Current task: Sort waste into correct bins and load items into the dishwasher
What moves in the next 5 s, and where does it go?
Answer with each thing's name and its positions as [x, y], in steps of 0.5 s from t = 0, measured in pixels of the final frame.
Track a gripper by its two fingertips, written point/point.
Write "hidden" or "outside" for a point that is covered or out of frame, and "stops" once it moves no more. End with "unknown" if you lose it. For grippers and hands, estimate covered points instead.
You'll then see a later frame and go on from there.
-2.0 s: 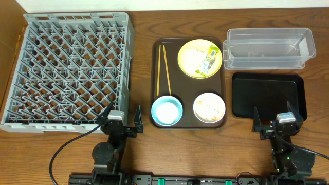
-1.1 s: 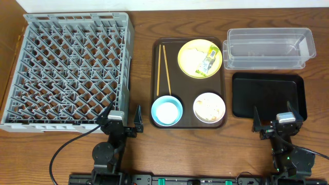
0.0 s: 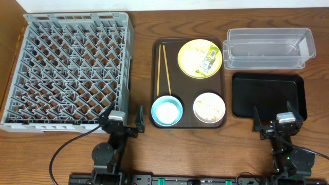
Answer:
robot's left gripper: [114, 102]/[139, 105] [139, 101]/[160, 123] [143, 78]/[164, 84] [153, 79]/[177, 84] [158, 51]/[180, 57] [84, 68]/[110, 57] [62, 98]/[85, 78] stops
robot's right gripper: [255, 107]/[286, 102] [255, 107]/[286, 102] [255, 107]/[286, 102] [255, 107]/[286, 102] [255, 107]/[286, 102] [255, 107]/[286, 102] [237, 125]/[263, 102] [260, 87]/[281, 71] [180, 60]/[203, 51] [192, 64]/[208, 65] [203, 60]/[215, 63]

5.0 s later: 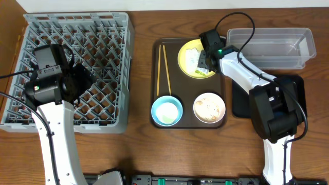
green snack wrapper: [207, 61] [208, 62] [237, 37] [247, 39] [249, 60] stops
crumpled white napkin: [195, 60] [195, 60] [195, 60] [195, 60] [195, 60] [195, 60] [194, 60] hidden [261, 49] [260, 53] [260, 53]
robot's right gripper: [203, 60]/[215, 63] [206, 64]/[207, 64] [240, 23]/[240, 23] [256, 26]/[261, 35] [222, 11]/[240, 24] [181, 51]/[198, 52] [191, 58]/[200, 59] [221, 26]/[221, 26] [259, 25]/[273, 38] [184, 44]/[203, 40] [161, 72]/[182, 65]

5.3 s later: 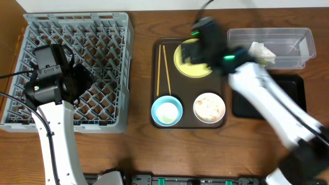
robot's left gripper: [63, 98]/[85, 78] [63, 98]/[85, 78] [119, 82]/[136, 66] [152, 55]/[179, 50] [170, 49]/[189, 45] [164, 57]/[181, 51] [172, 63]/[188, 58] [177, 64]/[190, 60] [179, 63]/[180, 63] [164, 42]/[165, 42] [170, 61]/[183, 59]
robot's right gripper: [188, 45]/[215, 43] [293, 44]/[322, 59] stops

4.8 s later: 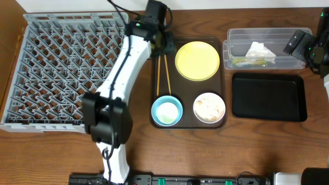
yellow plate: [197, 61] [198, 61] [198, 59] [196, 56] [178, 55] [168, 51] [161, 43] [145, 44] [163, 53] [174, 57] [174, 57]
wooden chopstick: [167, 70] [167, 70] [167, 70] [167, 70] [167, 70] [165, 71] [161, 71] [160, 71] [168, 72] [171, 72] [171, 72]
robot's left gripper: [162, 50]/[174, 47] [174, 63]/[186, 60] [180, 54]/[186, 53] [171, 59]/[172, 59] [154, 52]/[155, 52] [147, 46]/[148, 47] [146, 30]/[147, 30] [123, 12]/[124, 12] [86, 9]/[89, 10] [117, 24]/[134, 25] [65, 50]/[82, 39]

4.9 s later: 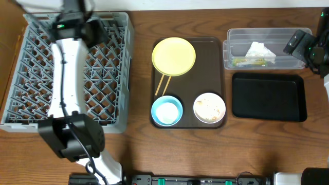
yellow plate: [174, 57] [174, 57] [174, 57] [174, 57] [189, 59] [192, 60] [184, 54] [161, 40] [137, 27] [107, 40] [113, 44]
robot's left gripper: [76, 44]/[94, 35] [46, 62]/[62, 44] stops
robot's right gripper: [294, 44]/[323, 59] [278, 30]/[300, 48] [168, 71]/[190, 68] [161, 71]/[180, 66] [181, 78]/[200, 74] [172, 72]/[191, 64] [179, 79]/[183, 77] [171, 64]/[171, 64] [122, 27]/[122, 27] [95, 43]/[95, 43] [103, 49]/[115, 47]

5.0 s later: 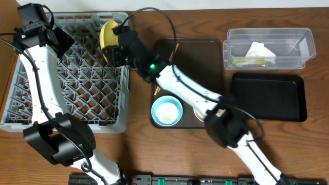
white bowl: [209, 108] [209, 108] [209, 108] [212, 108] [208, 106] [223, 99] [239, 93] [252, 88] [256, 92] [256, 88] [256, 86]
rice and food scraps: [209, 108] [209, 108] [209, 108] [211, 109] [208, 106] [224, 100] [240, 93] [255, 89] [262, 96] [263, 101] [263, 103]
robot's right gripper: [103, 49]/[115, 47] [186, 63]/[209, 61] [193, 95]/[206, 98] [198, 101]/[199, 101] [192, 104]/[192, 104] [210, 79]/[210, 79] [233, 79]/[233, 79] [245, 79]/[245, 79] [254, 86]/[254, 86] [259, 82]/[259, 82] [260, 76]/[260, 76]

